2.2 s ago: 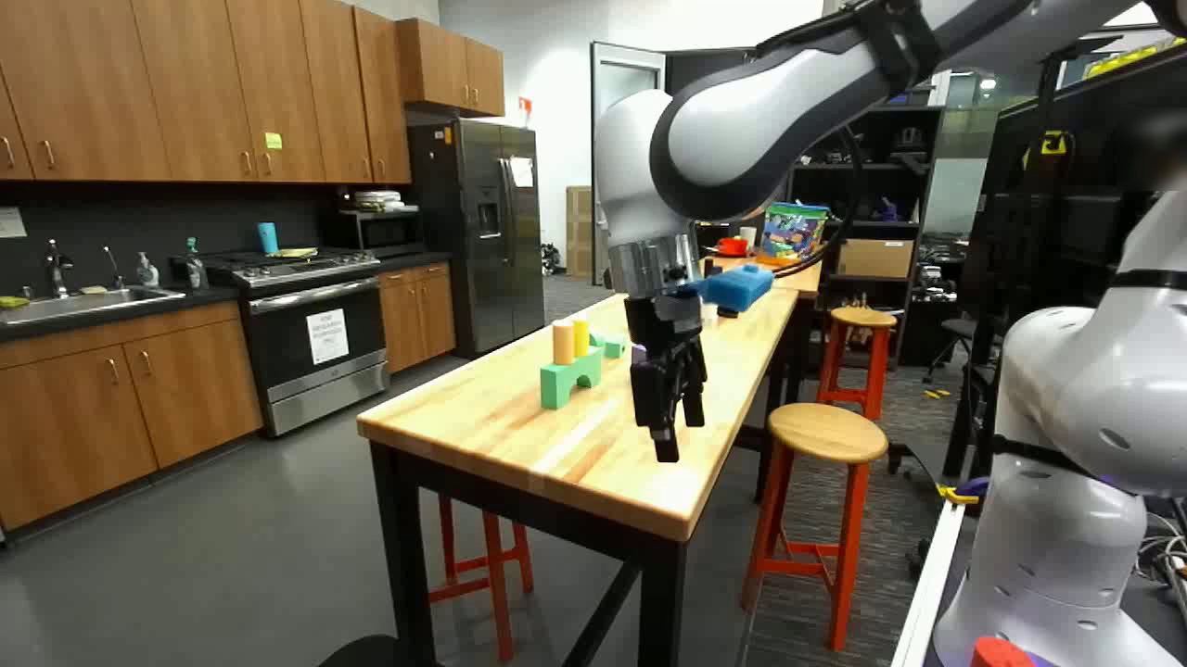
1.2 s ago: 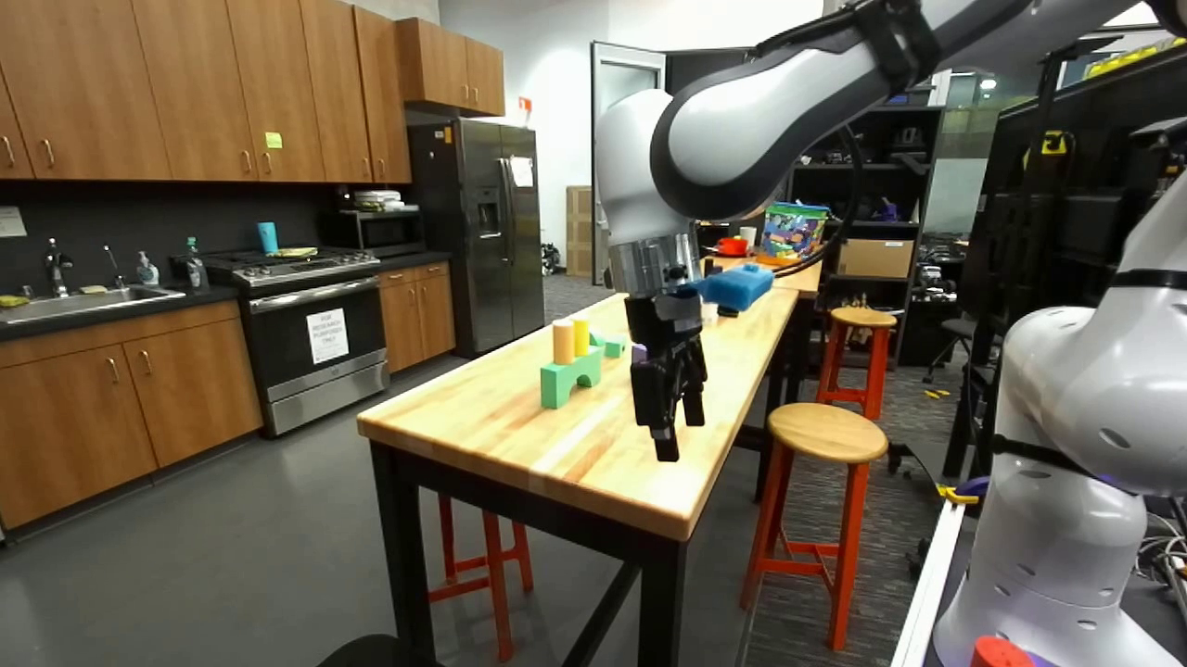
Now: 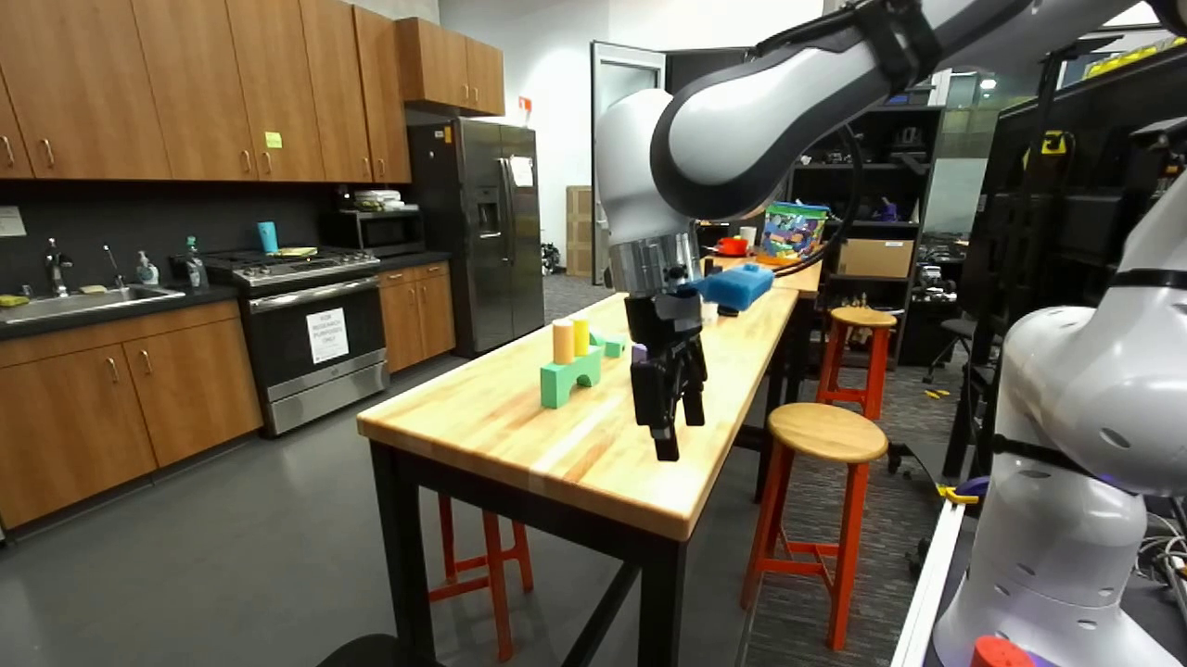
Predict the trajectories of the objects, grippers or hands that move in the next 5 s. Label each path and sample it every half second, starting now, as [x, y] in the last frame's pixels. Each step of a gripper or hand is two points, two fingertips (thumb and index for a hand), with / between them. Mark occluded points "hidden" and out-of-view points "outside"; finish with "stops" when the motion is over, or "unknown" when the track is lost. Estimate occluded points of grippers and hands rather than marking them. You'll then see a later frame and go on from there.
gripper: [693, 431]/[668, 463] [693, 431]/[668, 463] [693, 431]/[668, 463] [693, 431]/[668, 463] [689, 430]/[664, 463] [668, 406]/[638, 432] [677, 377]/[644, 397] [697, 366]/[662, 382] [708, 361]/[672, 375] [701, 361]/[664, 373] [664, 331]/[626, 339]

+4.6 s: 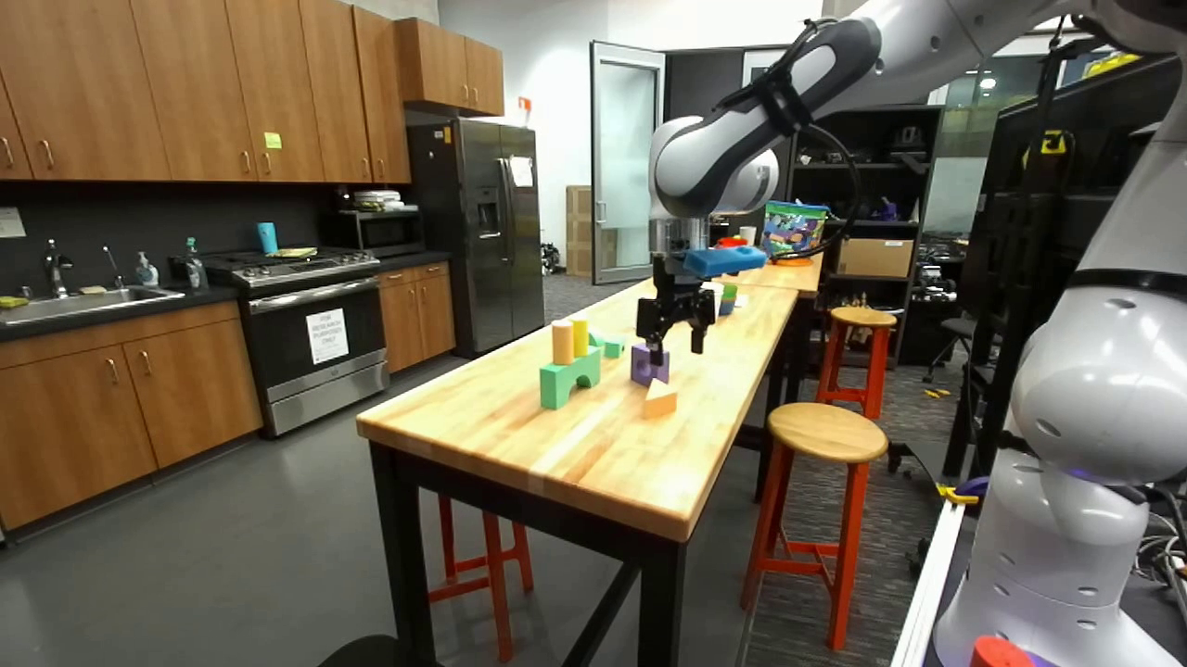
gripper: [693, 357]/[656, 368] [662, 328]/[624, 335] [666, 324]/[628, 330] [671, 324]/[635, 332] [682, 326]/[653, 337] [684, 327]/[657, 338] [680, 332]/[653, 343] [667, 333]/[640, 344] [662, 329]/[635, 340] [660, 338]/[632, 349] [658, 342]/[633, 352]

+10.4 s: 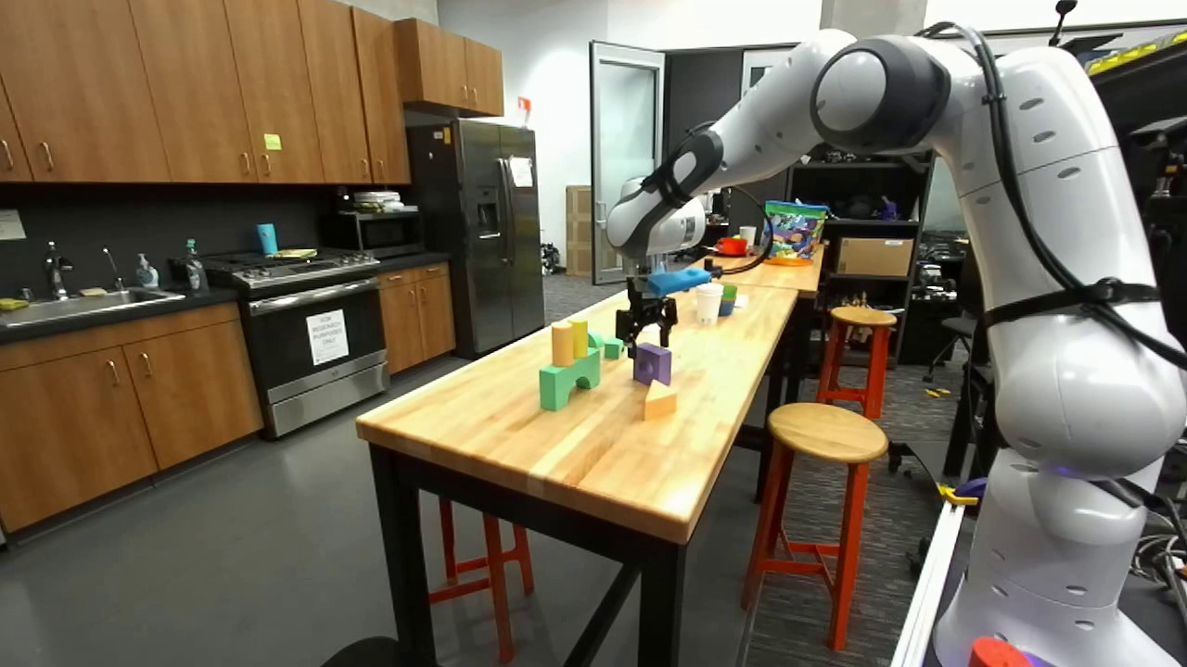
purple block with round hole: [653, 365] [652, 365] [647, 358] [640, 341] [637, 323] [637, 297] [634, 281] [621, 292] [615, 295] [600, 296] [594, 296]
gripper: [664, 348]/[634, 359] [656, 356]/[642, 362] [651, 348]/[638, 353] [646, 331]/[632, 336] [622, 340]/[605, 343] [633, 291]/[615, 292] [640, 273]/[622, 274] [629, 282]/[610, 282] [627, 289]/[608, 287] [611, 291]/[592, 286] [604, 298]/[585, 294]

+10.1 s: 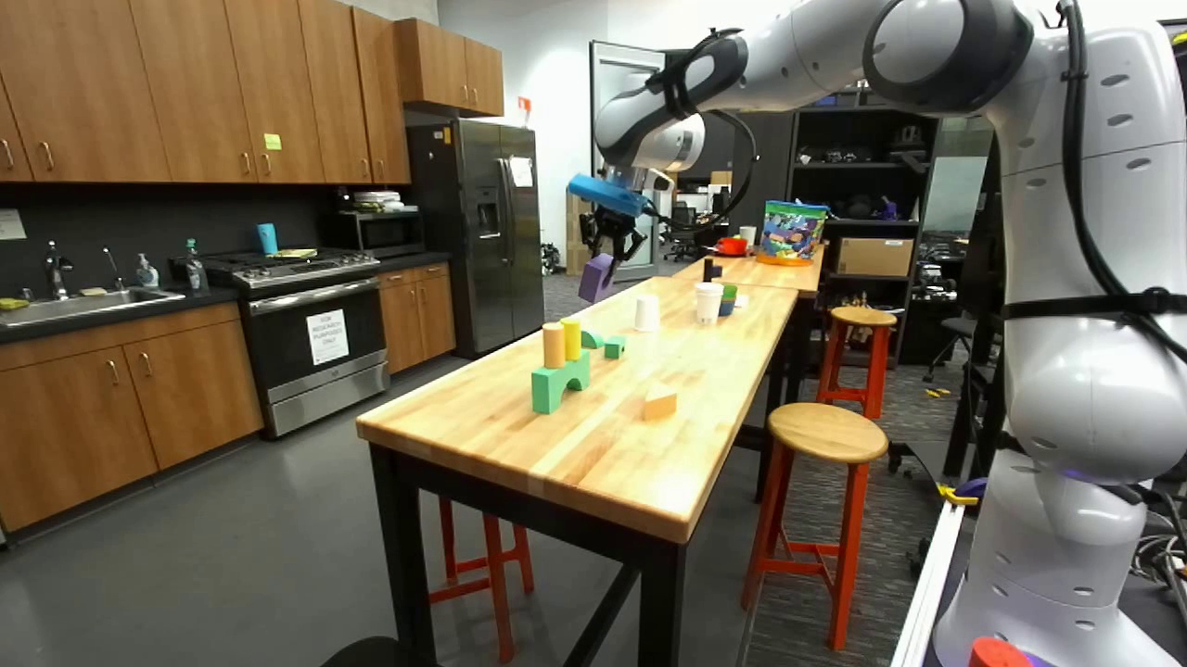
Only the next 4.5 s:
purple block with round hole: [595, 278] [591, 280] [584, 280] [582, 278] [578, 276] [577, 276] [580, 280] [579, 282] [576, 283] [569, 285]
person's hand: outside outside outside outside outside outside [299, 374]/[284, 382] [423, 327]/[412, 334] [532, 289]/[527, 295] outside
gripper: [610, 276]/[594, 269] [607, 277]/[591, 270] [599, 278]/[582, 271] [596, 274]/[579, 267] [594, 272]/[578, 265] [592, 273]/[575, 266] [592, 276]/[575, 270] [595, 277]/[578, 271] [593, 278]/[576, 273] [584, 281]/[566, 276]

